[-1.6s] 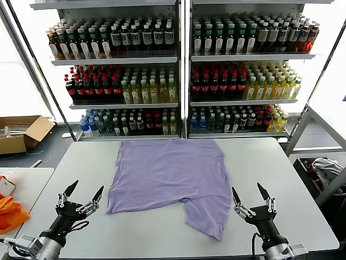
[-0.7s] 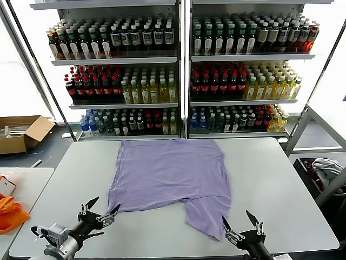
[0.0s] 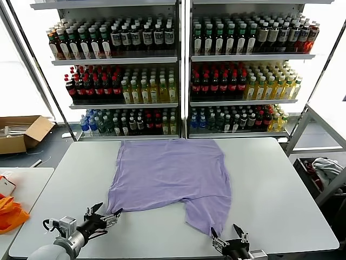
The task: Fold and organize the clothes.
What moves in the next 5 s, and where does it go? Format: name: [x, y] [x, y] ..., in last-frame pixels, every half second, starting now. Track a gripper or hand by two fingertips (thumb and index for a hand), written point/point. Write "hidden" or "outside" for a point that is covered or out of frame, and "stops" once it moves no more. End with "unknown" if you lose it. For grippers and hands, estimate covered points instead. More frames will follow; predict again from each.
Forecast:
purple T-shirt: [173, 179] [174, 179] [173, 181] [172, 185] [170, 193] [169, 191] [167, 183] [165, 175] [164, 173] stops
robot's left gripper: [105, 203]/[123, 208] [115, 207]/[122, 209] [118, 211]/[120, 211] [115, 211]/[116, 211] [107, 221]/[108, 221] [105, 214]/[106, 214] [104, 199]/[105, 199] [104, 186]/[105, 186] [103, 177]/[106, 178] [96, 178]/[111, 180] [98, 184]/[116, 187]
robot's right gripper: [227, 229]/[208, 232] [215, 229]/[210, 230] [211, 227]/[210, 228] [214, 236]/[213, 237] [214, 235]/[213, 236] [213, 216]/[211, 216] [216, 187]/[214, 188] [209, 168]/[208, 168] [209, 162]/[203, 164] [224, 178]/[206, 181] [224, 193]/[205, 196]

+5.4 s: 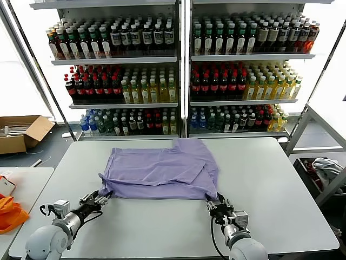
purple T-shirt: [164, 172] [164, 173] [163, 181] [160, 194] [158, 200] stops
human hand: outside outside outside outside outside outside [343, 139]/[337, 141] [340, 140]/[332, 141] [339, 146]/[331, 148] [339, 152]/[331, 154] [345, 140]/[342, 142]
robot's left gripper: [103, 189]/[113, 190] [107, 193]/[108, 193] [104, 198]/[105, 198] [96, 217]/[97, 217] [83, 222]/[93, 222] [72, 201]/[93, 204] [89, 177]/[107, 181] [99, 166]/[115, 169] [102, 167]/[116, 169] [105, 174]/[110, 175] [105, 167]/[106, 168]
robot's right gripper: [215, 196]/[206, 197] [212, 198]/[210, 198] [213, 205]/[211, 206] [213, 223]/[212, 224] [222, 219]/[208, 224] [230, 181]/[210, 188] [215, 153]/[199, 158] [206, 150]/[190, 153] [200, 157]/[185, 160] [194, 161]/[187, 163] [189, 158]/[188, 159]

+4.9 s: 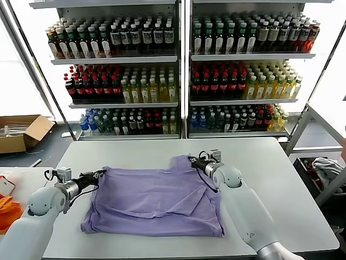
purple T-shirt: [157, 201] [155, 199] [155, 200] [155, 208] [156, 212] [156, 212] [157, 212] [156, 212] [123, 210] [97, 209] [112, 210]
human hand: [345, 140]/[342, 142] outside outside outside outside outside outside [343, 177]/[334, 180] outside outside outside
robot's left gripper: [106, 169]/[107, 169] [103, 164]/[104, 164] [104, 176]/[105, 176] [97, 196]/[98, 196] [90, 200]/[95, 202] [78, 192]/[96, 196] [83, 206]/[103, 204] [97, 211]/[104, 209] [66, 203]/[68, 203] [36, 180]/[37, 179] [107, 181]/[109, 180]
robot's right gripper: [189, 160]/[188, 160] [192, 153]/[191, 153] [203, 168]/[202, 168] [210, 200]/[209, 201] [212, 206]/[208, 207] [241, 179]/[223, 181] [255, 176]/[231, 180] [258, 174]/[234, 178] [259, 174]/[234, 178] [258, 175]/[234, 180] [259, 178]/[234, 183]

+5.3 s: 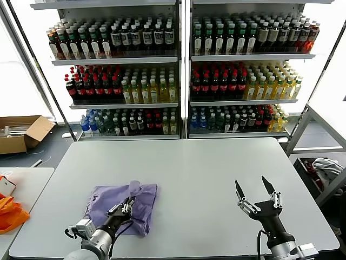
purple T-shirt: [121, 210] [121, 210] [121, 210] [122, 210] [114, 209] [79, 202] [46, 193] [96, 196] [141, 195] stops
robot's left gripper: [133, 194]/[135, 194] [130, 194]/[142, 193] [80, 190]/[100, 187] [88, 202]/[103, 200] [98, 205]/[101, 204] [46, 191]/[48, 191] [32, 169]/[34, 169] [122, 187]/[124, 187] [168, 182]/[175, 182] [151, 169]/[166, 165] [126, 168]/[141, 162]
robot's right gripper: [260, 178]/[235, 182] [261, 178]/[236, 182] [258, 178]/[233, 182] [257, 178]/[232, 183] [257, 177]/[232, 182] [258, 176]/[233, 181] [258, 176]/[233, 180] [256, 179]/[230, 183] [239, 193]/[217, 195] [202, 204]/[183, 203] [172, 205]/[157, 204]

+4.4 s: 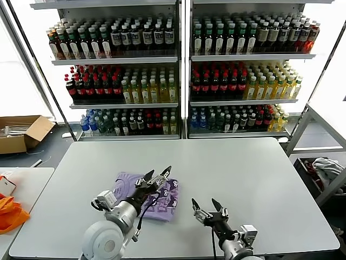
purple T-shirt: [143, 196] [141, 197] [142, 197] [154, 195] [168, 195] stops
robot's left gripper: [158, 171]/[173, 168] [129, 167]/[145, 162] [116, 171]/[131, 164] [112, 172]/[126, 164] [115, 173]/[128, 165] [112, 175]/[125, 166] [113, 177]/[126, 168] [113, 179]/[126, 169] [113, 176]/[126, 167] [107, 174]/[121, 166] [75, 173]/[97, 169]
robot's right gripper: [211, 202]/[191, 201] [176, 205]/[159, 204] [164, 203]/[158, 203] [181, 194]/[179, 194] [208, 183]/[198, 187] [193, 179]/[174, 186] [182, 173]/[162, 180] [165, 178]/[145, 185] [165, 184]/[145, 191] [189, 163]/[167, 169] [241, 173]/[217, 176]

